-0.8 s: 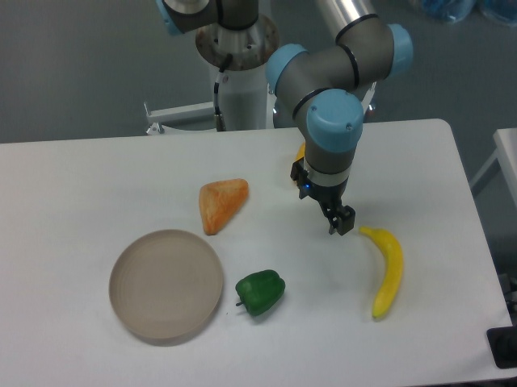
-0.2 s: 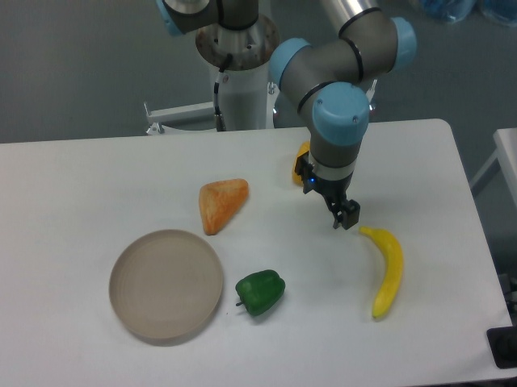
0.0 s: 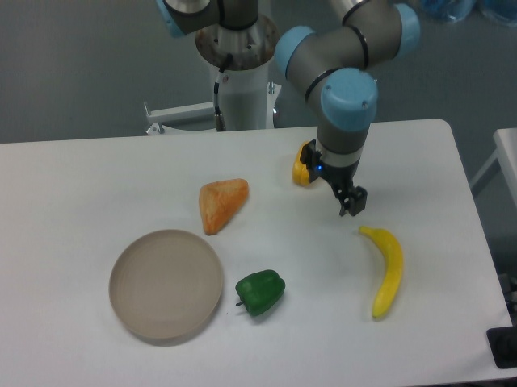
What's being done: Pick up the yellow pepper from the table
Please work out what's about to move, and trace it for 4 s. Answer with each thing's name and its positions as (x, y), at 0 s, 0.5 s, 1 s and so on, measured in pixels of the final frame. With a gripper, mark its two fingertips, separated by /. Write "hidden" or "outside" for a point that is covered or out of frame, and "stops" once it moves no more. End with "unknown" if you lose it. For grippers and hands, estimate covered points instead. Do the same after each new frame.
yellow pepper: (308, 164) (308, 164) (308, 164) (308, 164) (308, 164) (309, 166) (319, 180) (325, 201) (321, 214)
gripper: (345, 211)/(316, 180) (331, 178)/(303, 150) (319, 172)/(291, 146) (322, 175)/(294, 151) (324, 170)/(296, 147) (316, 167)/(306, 159) (328, 170)/(323, 166) (331, 203)/(325, 199) (327, 214)/(321, 209)

